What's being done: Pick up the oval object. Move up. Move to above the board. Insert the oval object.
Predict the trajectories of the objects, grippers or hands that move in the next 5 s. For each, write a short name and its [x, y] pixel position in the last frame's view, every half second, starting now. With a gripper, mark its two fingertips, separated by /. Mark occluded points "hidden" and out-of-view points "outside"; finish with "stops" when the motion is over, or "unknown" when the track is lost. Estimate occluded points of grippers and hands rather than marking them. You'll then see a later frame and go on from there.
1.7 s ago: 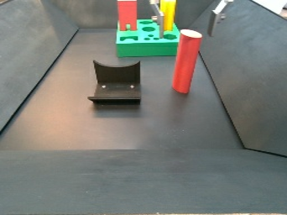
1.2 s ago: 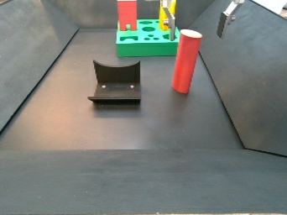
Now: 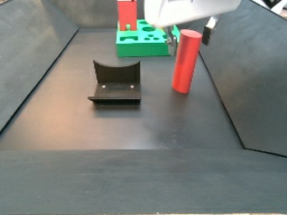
red oval peg: [187, 61] [187, 61] [185, 59] [185, 55] [187, 41] [189, 31] [192, 21] [192, 12] [174, 2] hidden hidden
gripper: [174, 53]/[203, 44] [181, 55]/[193, 51] [179, 53]/[191, 49] [178, 50]/[191, 47] [181, 33]/[194, 30] [182, 13]/[198, 9] outside outside outside outside outside

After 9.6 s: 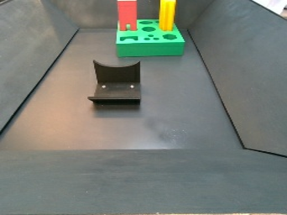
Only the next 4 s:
red oval peg: hidden hidden hidden [153, 1] [151, 4] [147, 7] [144, 9] [143, 11] [147, 11]

